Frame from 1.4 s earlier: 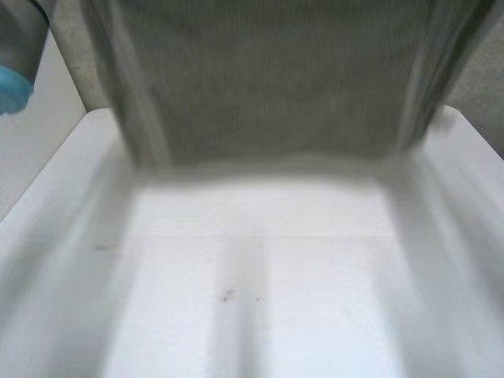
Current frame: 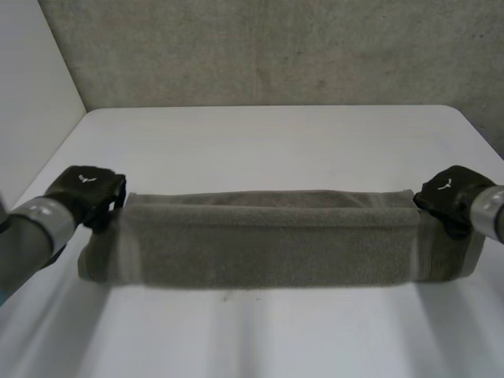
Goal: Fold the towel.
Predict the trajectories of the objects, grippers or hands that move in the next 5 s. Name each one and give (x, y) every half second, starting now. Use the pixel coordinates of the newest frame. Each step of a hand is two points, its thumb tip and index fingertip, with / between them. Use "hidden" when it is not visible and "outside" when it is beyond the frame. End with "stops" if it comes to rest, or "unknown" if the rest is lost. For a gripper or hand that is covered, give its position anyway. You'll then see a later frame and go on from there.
gray towel: (280, 240) (279, 231) (279, 229) (279, 230) (308, 236) (294, 246) (272, 250) (272, 250) (264, 257) (246, 260) (242, 261)
left robot hand: (107, 224)/(120, 205) (140, 203)/(159, 162) (154, 203)/(169, 133) (156, 209)/(166, 132) (152, 211)/(162, 135) (150, 207)/(159, 128) (164, 219)/(176, 141) (205, 258)/(224, 185) (201, 263)/(222, 191) (144, 225)/(154, 146) (216, 245)/(226, 169)
right robot hand: (441, 223)/(417, 202) (427, 200)/(401, 163) (430, 227)/(402, 169) (435, 251)/(415, 206) (477, 252)/(463, 225) (331, 251)/(319, 231) (245, 259)/(233, 238) (339, 279)/(323, 243) (314, 231)/(297, 204) (227, 243)/(198, 213) (273, 254)/(244, 183)

